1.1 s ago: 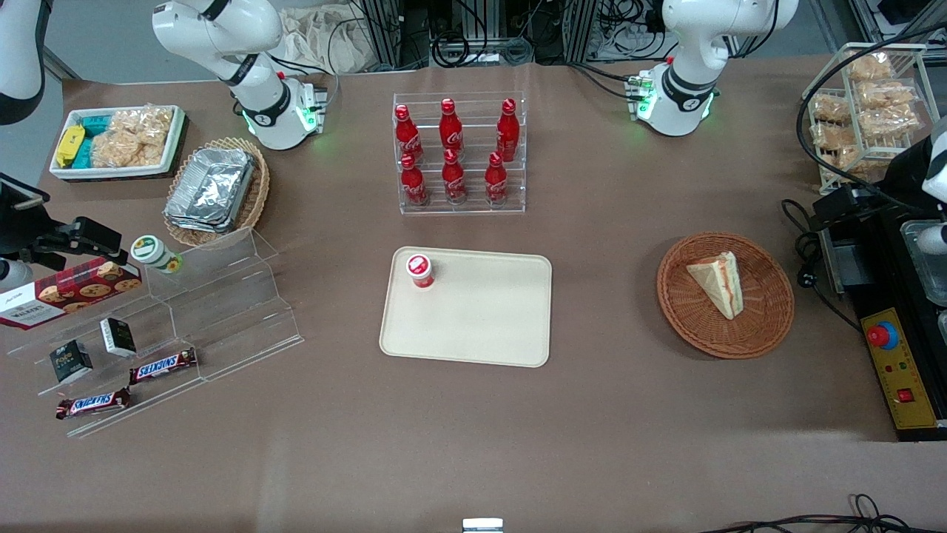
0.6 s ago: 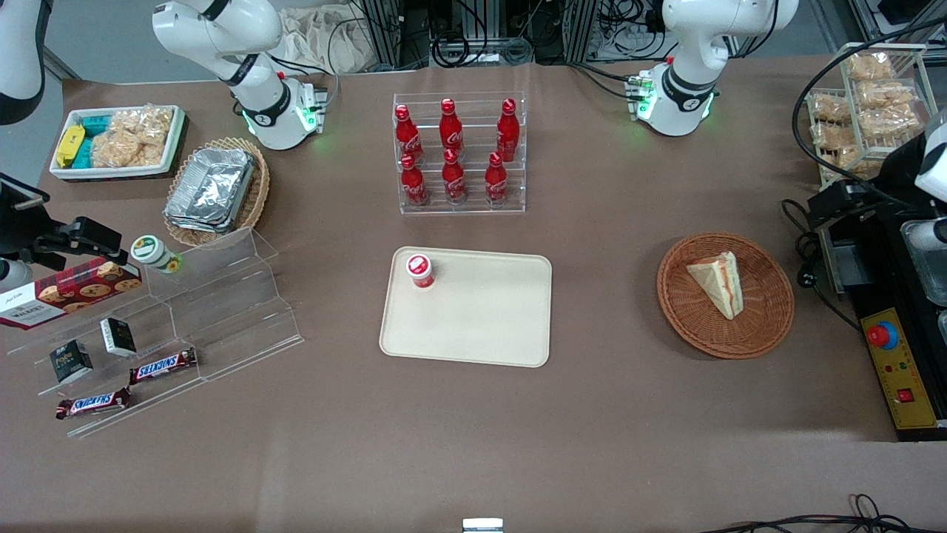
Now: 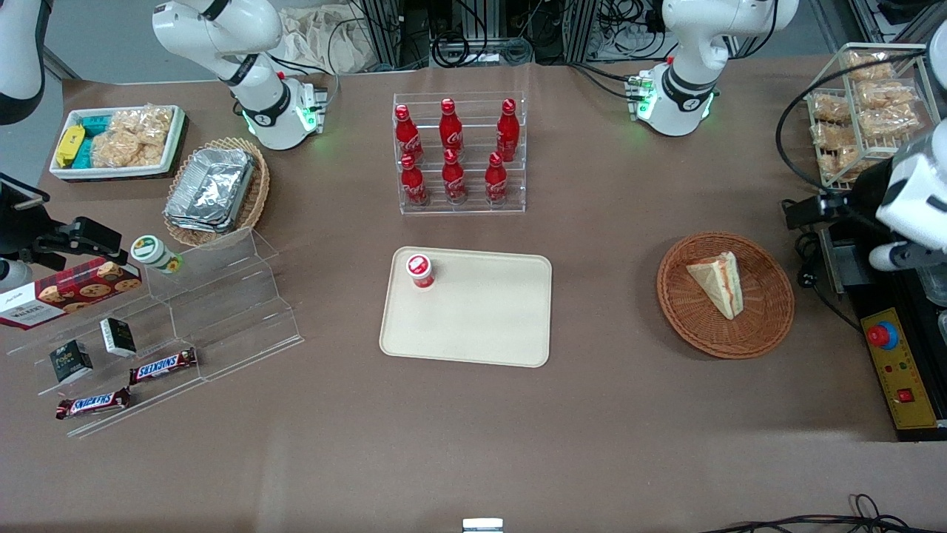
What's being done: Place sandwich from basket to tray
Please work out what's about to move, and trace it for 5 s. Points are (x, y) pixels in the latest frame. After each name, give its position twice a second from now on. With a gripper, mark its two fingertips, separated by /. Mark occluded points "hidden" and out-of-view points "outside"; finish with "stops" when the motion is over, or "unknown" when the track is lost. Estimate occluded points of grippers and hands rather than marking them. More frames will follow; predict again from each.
wrapped triangular sandwich: (718, 283) (718, 283) (718, 283) (718, 283) (726, 281) (735, 279) (725, 238) (647, 234) hidden hidden hidden
gripper: (792, 232)/(849, 224) (766, 275)/(813, 260) (726, 293)/(763, 276) (711, 291)/(745, 275) (711, 290)/(732, 281) (729, 286)/(737, 282) (745, 232)/(758, 228) (630, 210)/(643, 207) (551, 280)/(562, 279) (524, 297)/(535, 296) (510, 298)/(535, 294)

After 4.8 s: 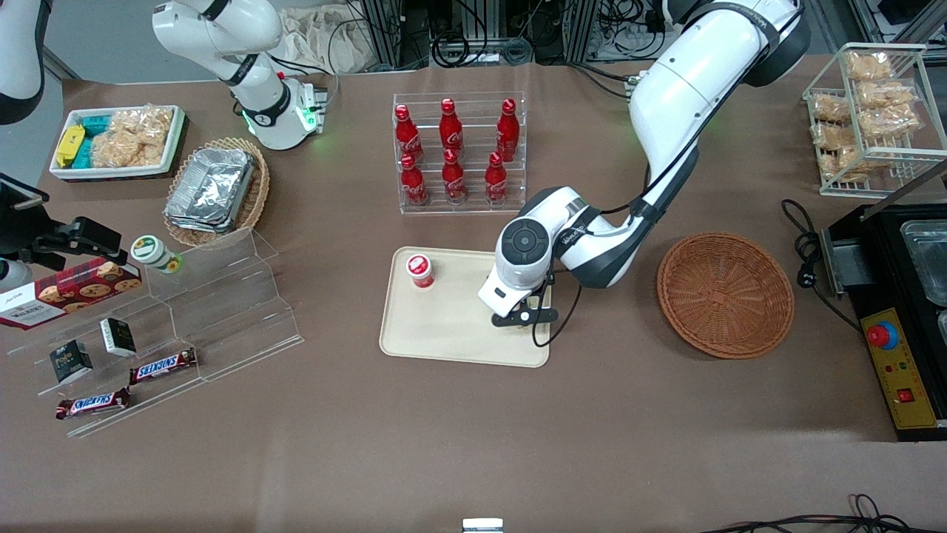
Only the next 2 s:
gripper: (513, 294)/(527, 293) (509, 314)/(549, 301) (626, 301)/(670, 273) (692, 282)/(741, 257) (790, 255)/(846, 241)

